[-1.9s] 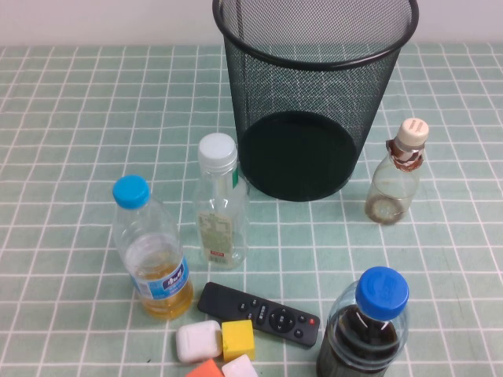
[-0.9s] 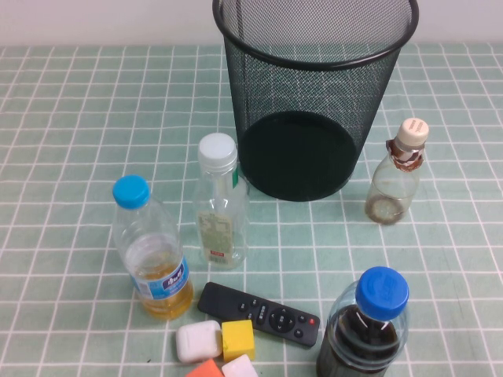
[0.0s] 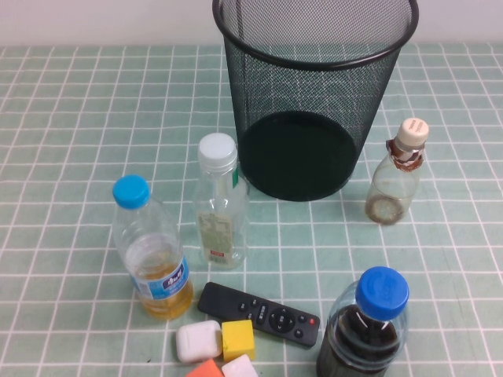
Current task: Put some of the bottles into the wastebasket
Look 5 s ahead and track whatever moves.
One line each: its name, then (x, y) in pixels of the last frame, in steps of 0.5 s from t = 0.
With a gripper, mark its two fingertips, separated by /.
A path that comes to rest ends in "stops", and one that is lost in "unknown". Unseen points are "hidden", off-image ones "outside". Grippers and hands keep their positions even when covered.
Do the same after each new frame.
small glass bottle with cream cap: (396, 173) (396, 173) (396, 173) (396, 173) (398, 172) (417, 182) hidden (389, 5) (349, 27) (297, 68) (305, 113)
right gripper: outside outside outside (399, 158)/(393, 128) (389, 157)/(391, 129) (398, 150)/(403, 128) outside outside outside (283, 16)/(255, 8) (288, 42)/(263, 29)

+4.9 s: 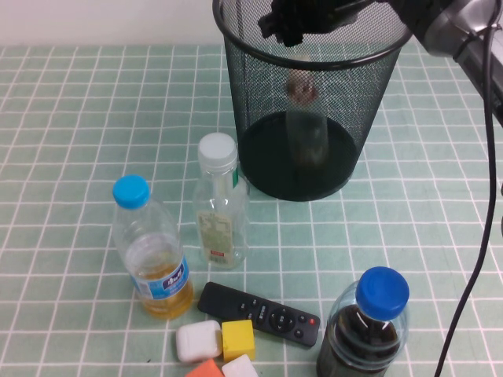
left gripper: outside outside outside outside outside outside outside outside outside (83, 127)/(86, 115) (148, 139)/(141, 119)

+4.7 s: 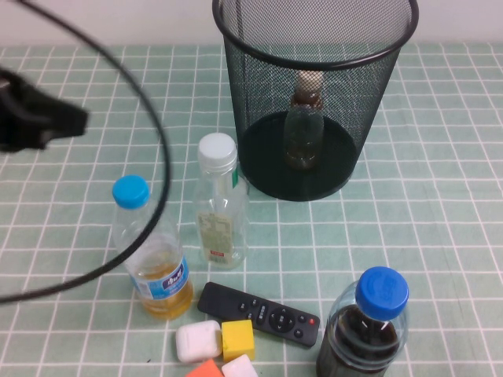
small glass bottle with cream cap: (304, 120) (304, 120) (304, 120) (304, 120) (304, 120) (304, 120) (311, 115) (315, 117) (313, 131) (311, 146) (311, 150)
clear labelled bottle with white cap: (221, 203) (221, 203) (221, 203) (221, 203) (210, 167) (197, 33) (250, 8) (290, 30) (286, 72) (283, 114) (289, 127)
left gripper: (83, 127)/(86, 115) (191, 146)/(178, 121) (239, 159)/(221, 132) (249, 168)/(233, 147) (235, 122)/(218, 97) outside outside outside outside outside outside

